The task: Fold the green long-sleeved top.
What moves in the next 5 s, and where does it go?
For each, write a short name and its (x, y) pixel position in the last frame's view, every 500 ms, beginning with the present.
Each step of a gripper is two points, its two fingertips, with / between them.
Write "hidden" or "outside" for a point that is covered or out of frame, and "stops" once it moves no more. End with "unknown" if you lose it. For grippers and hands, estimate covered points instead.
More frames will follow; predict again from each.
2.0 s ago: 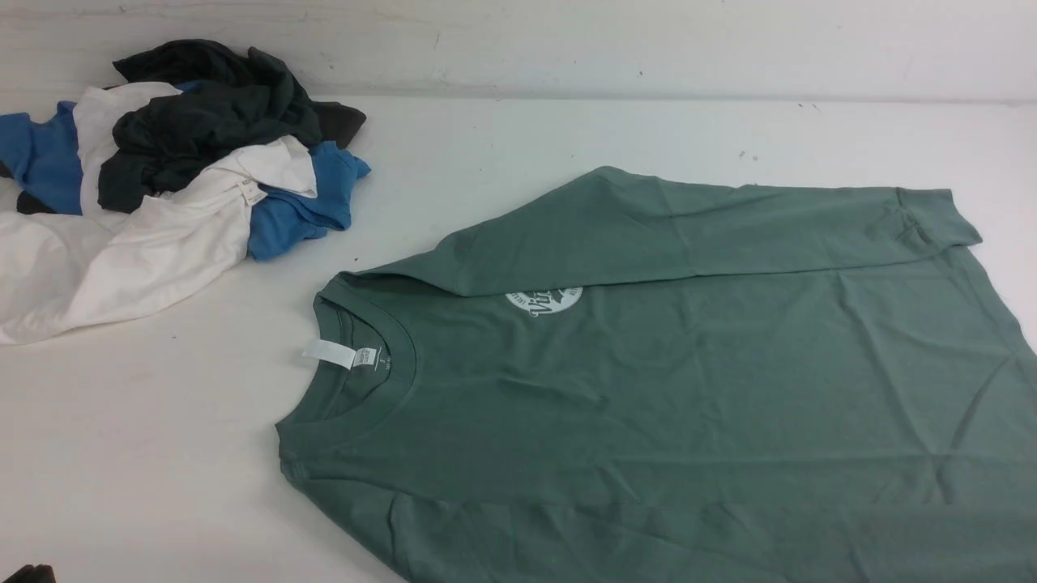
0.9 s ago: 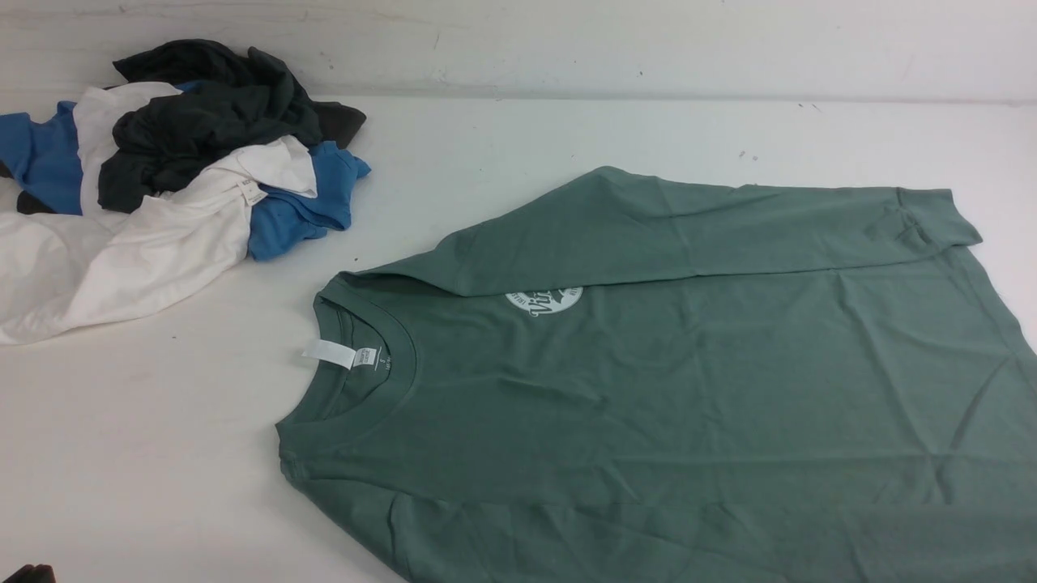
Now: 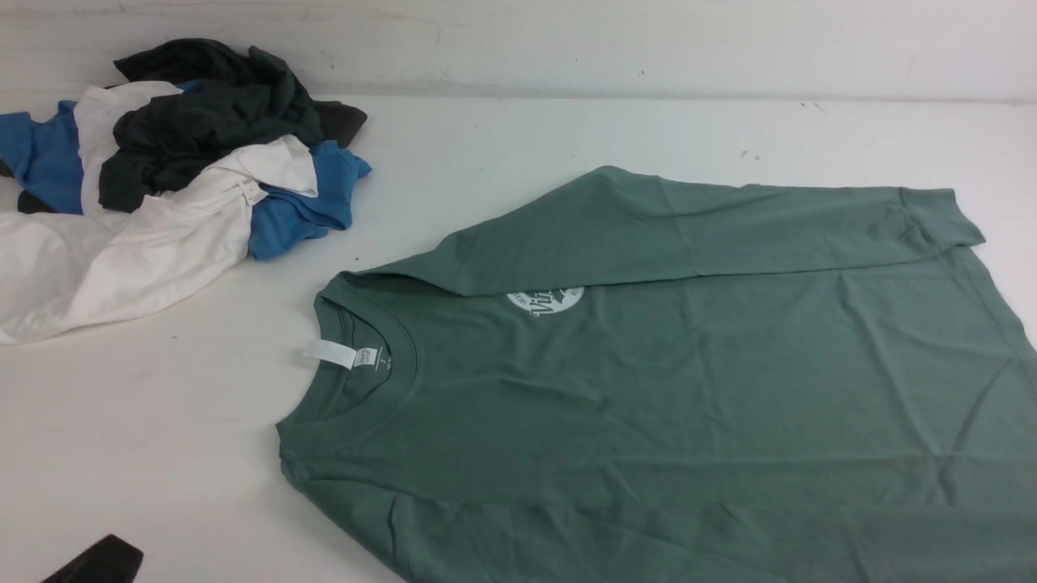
robot's left gripper: (125, 555)/(125, 555) (16, 488)/(16, 488) outside (150, 469)/(150, 469) (174, 477)/(174, 477) (163, 466)/(163, 466) (153, 456)/(153, 456) (146, 451)/(146, 451) stops
robot's right gripper: outside outside outside outside outside outside outside outside (974, 202)/(1013, 210) (962, 222)/(998, 231) (945, 211)/(975, 223)

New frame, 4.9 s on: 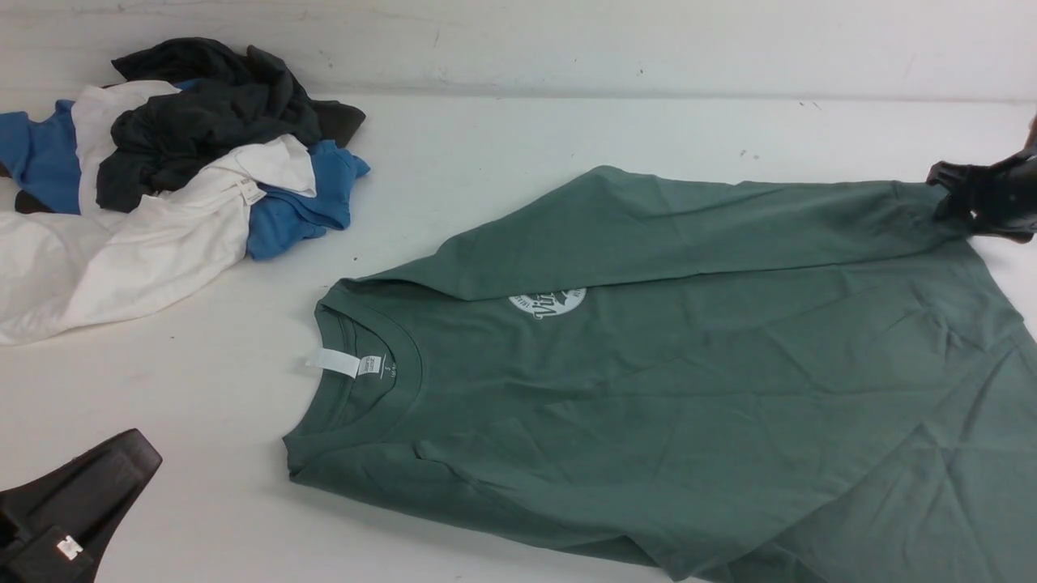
green long-sleeved top: (721, 385) (724, 381) (724, 387) (724, 392) (724, 394) (724, 394) (724, 394) (724, 394) (724, 394) (714, 395) (651, 402)
robot's left gripper: (143, 448)/(143, 448) (144, 448)/(144, 448) (154, 433)/(154, 433) (281, 469)/(281, 469) (260, 413)/(260, 413) (225, 456)/(237, 455) (277, 492)/(323, 479) (308, 476)/(344, 460) (307, 469)/(343, 454) (322, 480)/(340, 472) (193, 425)/(196, 423)
robot's right gripper: (945, 212)/(977, 224) (973, 191)/(977, 192) outside outside outside outside outside outside outside outside outside

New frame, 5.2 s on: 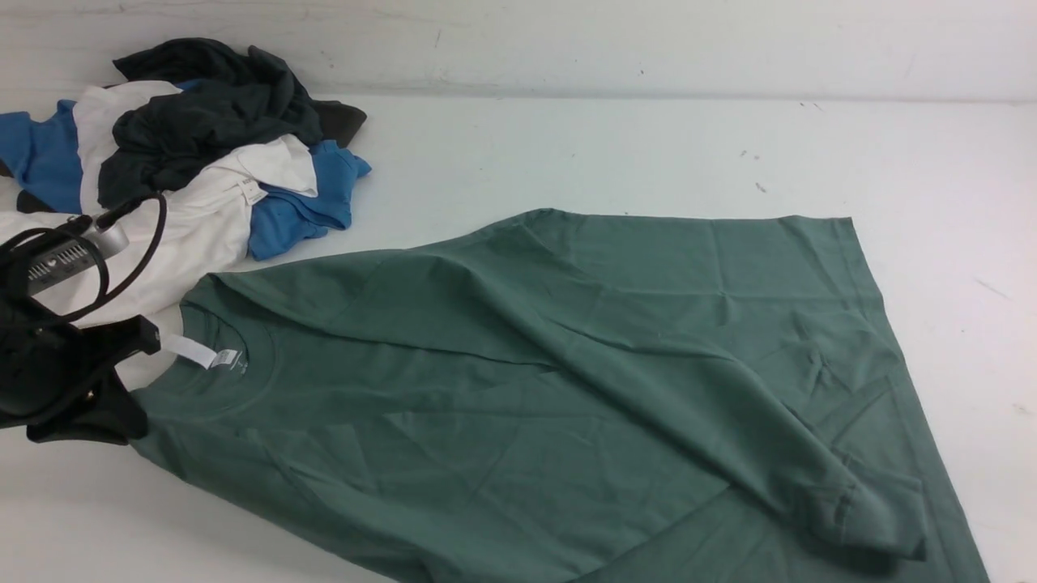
green long-sleeved top: (587, 408) (586, 408) (583, 399) (580, 378) (576, 356) (566, 348) (555, 344) (543, 339) stops
robot's left gripper: (135, 428)/(139, 426) (135, 437)/(138, 436) (135, 439)/(138, 438) (113, 458)/(116, 456) (130, 359)/(133, 357) (166, 309)/(169, 307) (174, 341)/(185, 334) (117, 266)/(152, 245) (137, 262)/(138, 262) (143, 266)/(143, 266) (170, 280)/(170, 280)
robot's right gripper: outside outside outside outside outside (881, 118)/(885, 120) (781, 194)/(802, 200) (754, 54)/(776, 60) (606, 280)/(607, 280) (580, 253)/(580, 253) (647, 174)/(647, 174)

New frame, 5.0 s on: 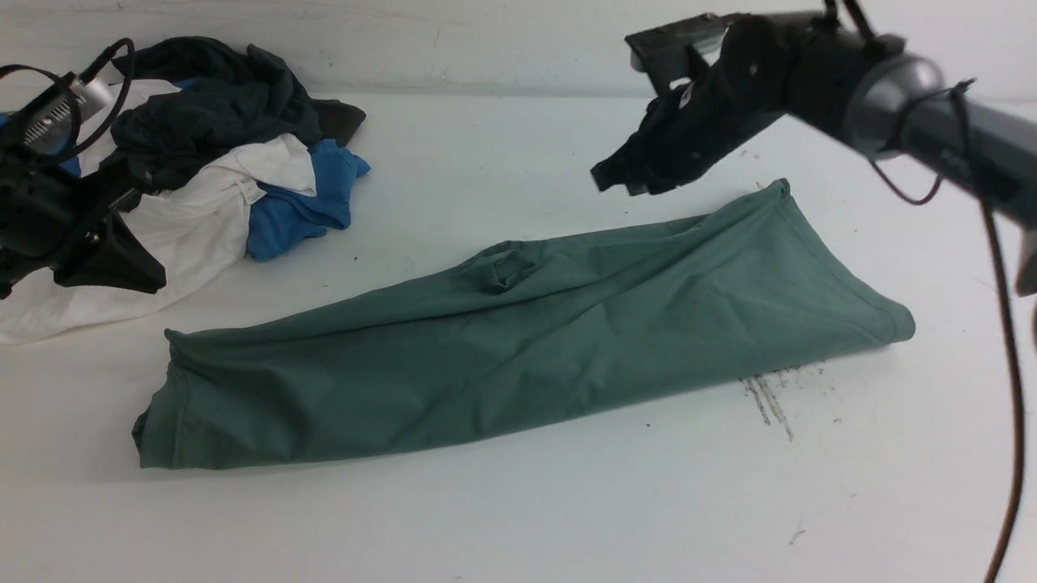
green long-sleeved top: (541, 338) (541, 338) (541, 338) (541, 338) (529, 323) (495, 322) stops
robot's left gripper: (165, 280)/(165, 280) (435, 253)/(440, 252) (488, 259)/(517, 265) (491, 277)/(509, 282) (459, 213)/(461, 214) (431, 229)/(448, 230) (446, 199)/(449, 199) (439, 285)/(439, 285) (241, 157)/(241, 157) (145, 339)/(160, 337) (98, 385)/(172, 374)
robot's right gripper: (637, 177)/(637, 177) (812, 162)/(813, 162) (853, 298)/(853, 298) (847, 289)/(847, 289) (840, 275)/(841, 274) (822, 302)/(823, 302) (846, 320)/(846, 320) (846, 320)/(846, 320) (858, 344)/(858, 344) (826, 332)/(827, 332) (818, 351)/(819, 351)

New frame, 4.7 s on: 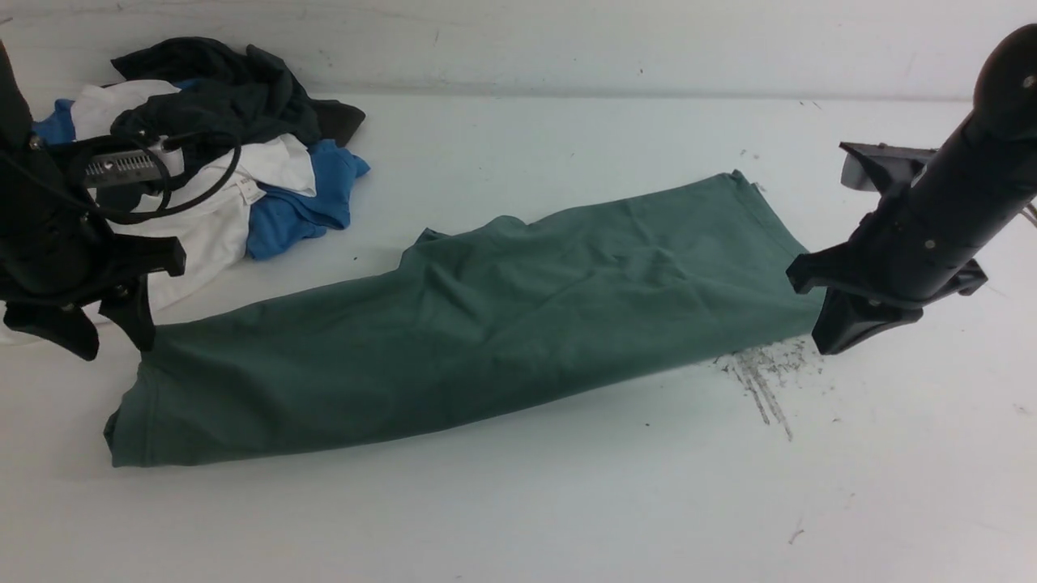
green long-sleeved top: (489, 322) (489, 322) (489, 322) (451, 310) (412, 299) (400, 306) (423, 335) stops
robot's left gripper: (97, 345)/(144, 339) (120, 425)/(192, 413) (131, 436)/(172, 430) (36, 365)/(38, 365) (25, 76)/(27, 75) (460, 181)/(461, 181) (568, 306)/(573, 306) (558, 230)/(599, 230) (535, 227)/(537, 228) (613, 372)/(613, 372) (553, 126)/(553, 126)
robot's right gripper: (822, 340)/(823, 340) (818, 352)/(819, 352) (814, 360)/(814, 360) (872, 438)/(872, 438) (949, 561)/(949, 561) (973, 550)/(973, 550) (971, 548)/(972, 548) (988, 533)/(988, 533) outside outside outside

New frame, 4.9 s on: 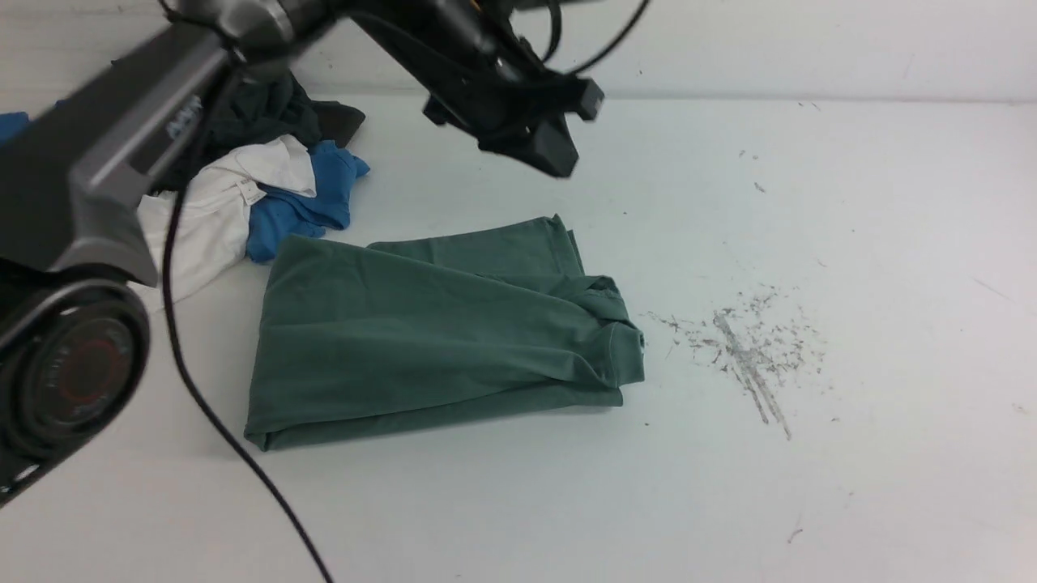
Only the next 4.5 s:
robot's left gripper: (571, 171)/(571, 171) (544, 106)/(544, 106) (528, 108)/(528, 108) (445, 79)/(445, 79) (189, 334)/(189, 334) outside (44, 540)/(44, 540) (87, 573)/(87, 573) (27, 580)/(27, 580) (28, 581)/(28, 581)

